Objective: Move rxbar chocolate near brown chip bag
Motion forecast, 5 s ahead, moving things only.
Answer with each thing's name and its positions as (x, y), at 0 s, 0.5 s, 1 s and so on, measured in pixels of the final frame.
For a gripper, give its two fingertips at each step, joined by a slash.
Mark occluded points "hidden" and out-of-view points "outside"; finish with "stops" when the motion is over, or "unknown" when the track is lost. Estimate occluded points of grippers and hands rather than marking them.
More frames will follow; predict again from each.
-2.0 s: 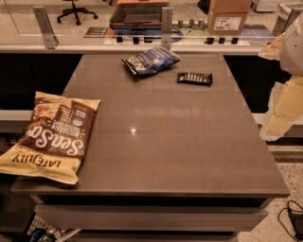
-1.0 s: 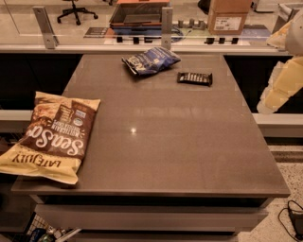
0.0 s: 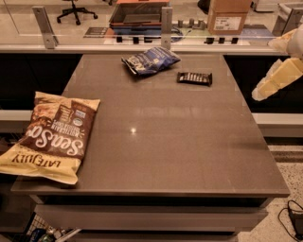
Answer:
robot gripper with yellow fingers: (257, 96)/(270, 43) (247, 95)/(266, 48) (238, 94)/(261, 50) (233, 93)/(255, 50) (229, 92)/(251, 52) (226, 92)/(247, 55) (223, 90)/(243, 56) (218, 88)/(235, 55) (211, 88)/(226, 56) (205, 89)/(218, 59) (203, 90)/(214, 63)

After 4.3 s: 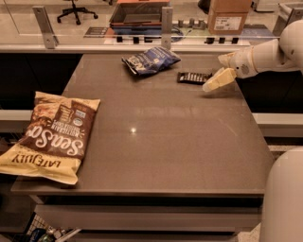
black rxbar chocolate bar: (195, 79) (195, 79) (195, 79) (195, 79) (195, 79) (191, 80) (190, 81) (191, 80) (196, 75) (196, 71) (194, 69)
robot gripper with yellow fingers: (206, 88)/(220, 58) (203, 90)/(216, 62) (201, 91)/(212, 65) (199, 92)/(207, 68) (196, 90)/(204, 70) (196, 87)/(200, 75) (196, 86)/(199, 77) (198, 86)/(200, 76) (203, 81)/(204, 71) (205, 76)/(204, 66) (203, 73)/(203, 63)

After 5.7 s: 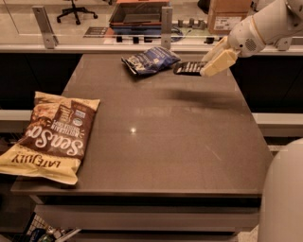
black rxbar chocolate bar: (193, 69) (190, 72) (183, 78) (175, 84) (167, 92) (160, 100) (155, 106) (149, 114) (143, 119) (133, 119) (123, 120)
robot gripper with yellow fingers: (203, 73)/(202, 62) (200, 77)/(199, 65) (194, 82)/(193, 69) (186, 89)/(185, 76) (178, 97)/(177, 83) (171, 105)/(171, 91) (165, 113)/(165, 98) (160, 121)/(160, 105) (153, 125)/(153, 110) (143, 125)/(143, 110) (133, 126)/(134, 110)

